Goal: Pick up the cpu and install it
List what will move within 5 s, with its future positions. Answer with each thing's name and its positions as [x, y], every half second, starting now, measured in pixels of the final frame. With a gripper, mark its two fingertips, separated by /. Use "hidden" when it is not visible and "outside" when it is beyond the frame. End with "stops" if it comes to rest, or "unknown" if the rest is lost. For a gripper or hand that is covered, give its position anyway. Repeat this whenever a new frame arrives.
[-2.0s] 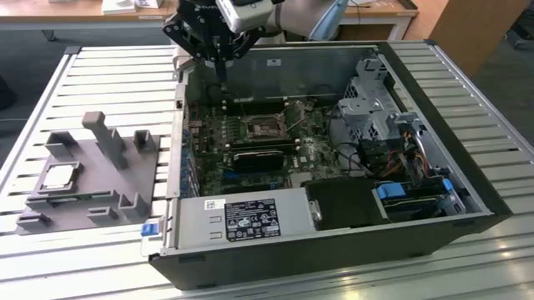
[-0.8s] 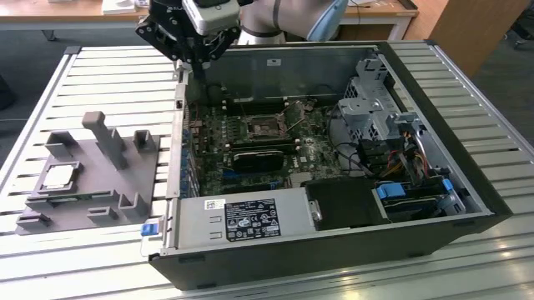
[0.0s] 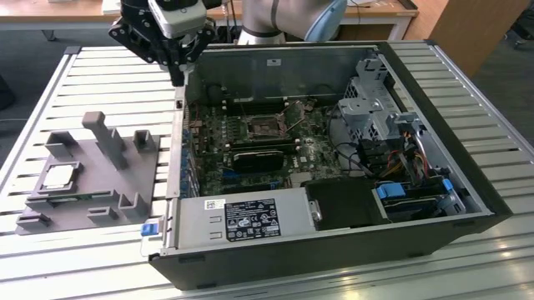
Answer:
gripper: [182, 96]/[182, 96] [169, 98]/[169, 98] [156, 99]/[156, 99] [141, 101]/[141, 101] [126, 103]/[125, 103] [111, 105]/[110, 105] [97, 106]/[97, 106] [85, 107]/[85, 107] [71, 108]/[70, 108] [55, 110]/[55, 110] [40, 112]/[40, 112]

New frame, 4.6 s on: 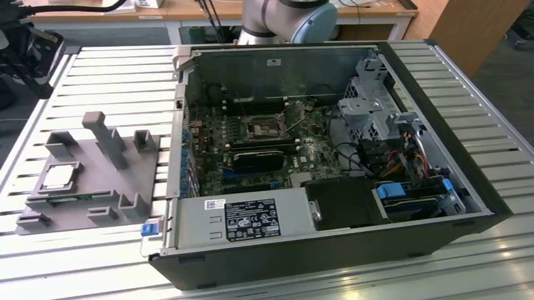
gripper: [52, 111]/[52, 111] [37, 113]/[37, 113] [23, 114]/[22, 114] [9, 116]/[8, 116] [8, 116]/[8, 116] [9, 117]/[8, 117] [10, 118]/[9, 118] [11, 120]/[11, 120] [13, 122]/[12, 122] [15, 123]/[14, 124] [17, 126]/[16, 126]

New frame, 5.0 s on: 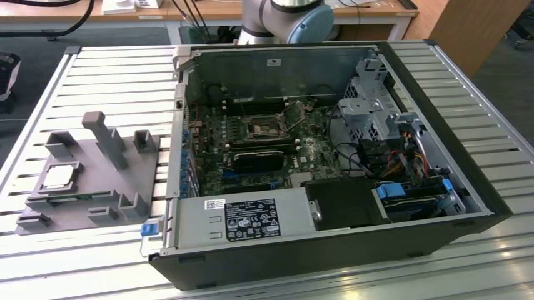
gripper: [17, 126]/[16, 126] [19, 128]/[18, 128] [20, 129]/[20, 129] [22, 132]/[22, 132] [25, 134]/[24, 134] [27, 136]/[26, 136] [29, 138]/[28, 138] [31, 140]/[31, 140] [40, 142]/[26, 143] [47, 144]/[22, 145] [53, 146]/[19, 146]

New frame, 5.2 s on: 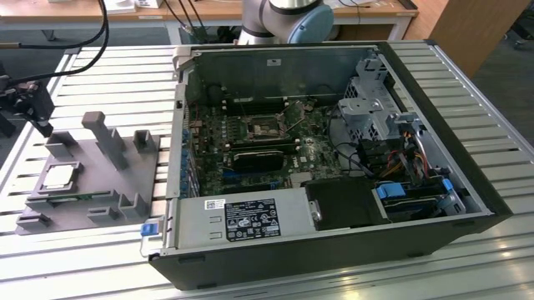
gripper: [54, 147]/[20, 148] [57, 150]/[23, 151] [61, 153]/[21, 155] [63, 156]/[23, 159] [66, 159]/[26, 162] [67, 162]/[28, 164] [69, 165]/[30, 167] [70, 169]/[32, 172] [72, 174]/[34, 177] [75, 177]/[37, 179] [77, 180]/[39, 182]

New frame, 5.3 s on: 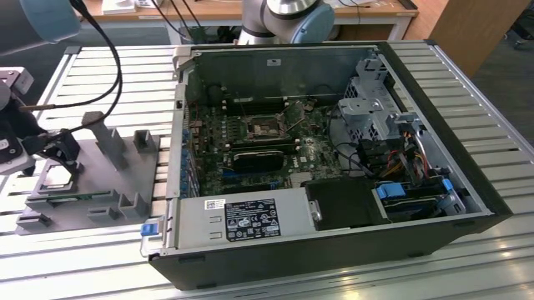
gripper: [78, 181]/[41, 184] [80, 183]/[43, 185] [82, 185]/[45, 187] [82, 185]/[46, 188] [81, 187]/[49, 189] [81, 186]/[49, 189] [80, 186]/[48, 188] [79, 186]/[48, 189] [78, 187]/[50, 189] stops

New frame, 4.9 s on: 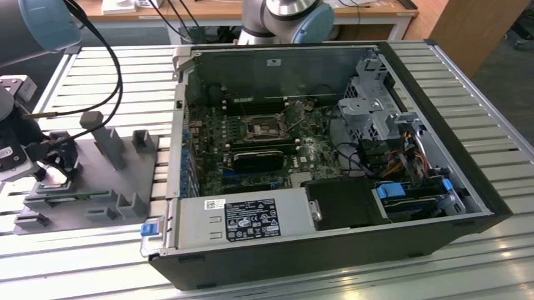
square silver CPU: [56, 176] [56, 175] [56, 175] [55, 173] [54, 172] [53, 171] [51, 170] [50, 168] [48, 167] stops
gripper: [76, 187]/[52, 189] [77, 187]/[53, 189] [78, 186]/[50, 188] [78, 186]/[50, 188] [76, 186]/[52, 188] [74, 184]/[50, 186] [71, 181]/[47, 183] [71, 180]/[46, 182] [69, 179]/[45, 181] stops

